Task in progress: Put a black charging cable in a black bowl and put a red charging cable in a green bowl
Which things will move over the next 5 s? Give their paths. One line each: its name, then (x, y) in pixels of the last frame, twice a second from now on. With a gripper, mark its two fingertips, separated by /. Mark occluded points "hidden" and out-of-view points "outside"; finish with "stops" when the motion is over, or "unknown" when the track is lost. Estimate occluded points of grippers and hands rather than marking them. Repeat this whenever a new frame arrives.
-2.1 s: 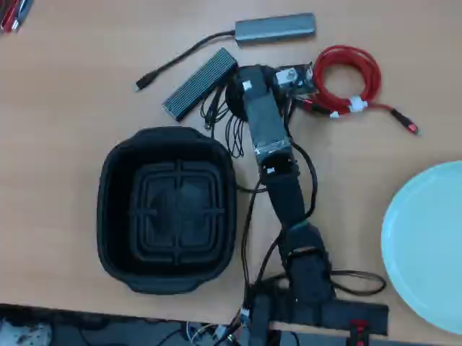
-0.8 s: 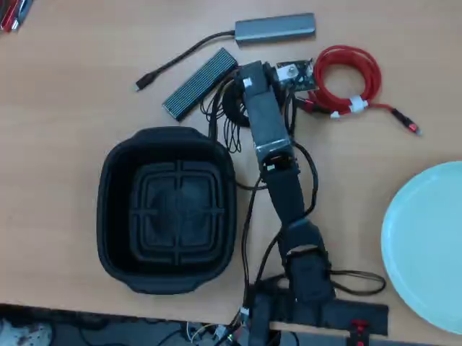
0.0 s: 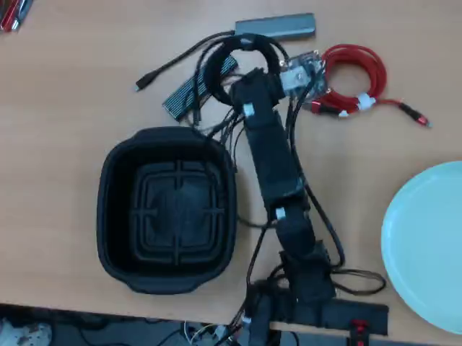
black coiled charging cable: (239, 71) (173, 136) (117, 170) (143, 218) (148, 231) (149, 236) (149, 241) (155, 236) (167, 204) (170, 196) (170, 195)
black robot gripper: (240, 91)/(249, 84) (187, 160)/(196, 150) (140, 193)/(147, 180) (139, 221)/(143, 208) (147, 229)/(150, 217) (157, 233)/(161, 221) (167, 236)/(171, 225) (153, 234)/(157, 222) (145, 240)/(152, 216) (176, 203)/(188, 184) (225, 149)/(242, 139)

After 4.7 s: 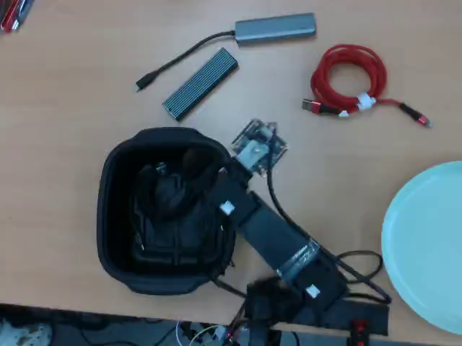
red coiled charging cable: (353, 84) (353, 84) (353, 84) (353, 84) (349, 90) (345, 96) (361, 103) (426, 131) (450, 169) (452, 201) (452, 207)
black robot gripper: (196, 177)/(212, 162) (244, 131)/(262, 123) (290, 92)/(310, 90) (334, 86)/(357, 78) (338, 86)/(353, 82) (342, 87)/(351, 87) (359, 97)/(368, 99) (424, 134)/(432, 141) (455, 170)/(461, 180) outside outside

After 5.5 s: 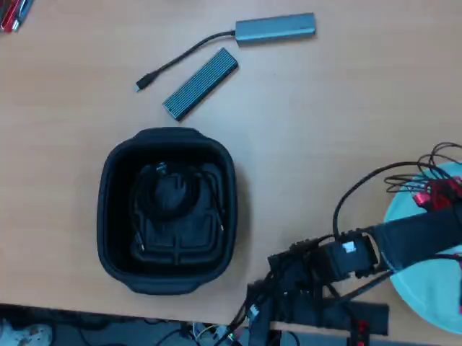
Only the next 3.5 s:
red coiled charging cable: (451, 212) (447, 216) (443, 220) stops
black robot gripper: outside outside (345, 120)/(362, 123) (309, 122)/(324, 123) (287, 168)/(299, 167) (293, 194)/(303, 193) (300, 189)/(308, 189) (300, 188)/(308, 188)

